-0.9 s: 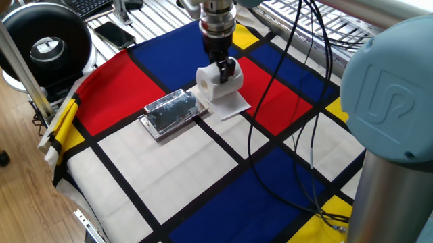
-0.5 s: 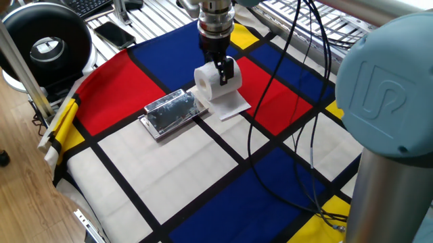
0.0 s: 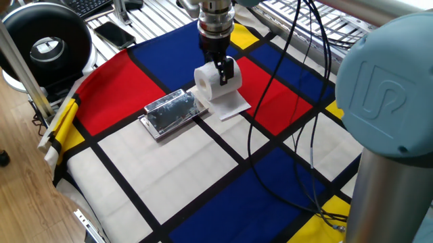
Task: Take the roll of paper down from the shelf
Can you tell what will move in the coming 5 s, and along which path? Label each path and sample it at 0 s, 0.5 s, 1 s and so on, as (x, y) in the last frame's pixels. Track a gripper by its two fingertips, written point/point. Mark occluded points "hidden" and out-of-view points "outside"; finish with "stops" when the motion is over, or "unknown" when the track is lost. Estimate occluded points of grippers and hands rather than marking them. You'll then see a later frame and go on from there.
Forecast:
black robot gripper: (223, 84)/(211, 70) (223, 84)/(211, 70) (213, 80)/(207, 73) (207, 78)/(205, 76) (207, 78)/(205, 76) (207, 78)/(205, 76) (209, 81)/(203, 74) (210, 84)/(202, 70) stops

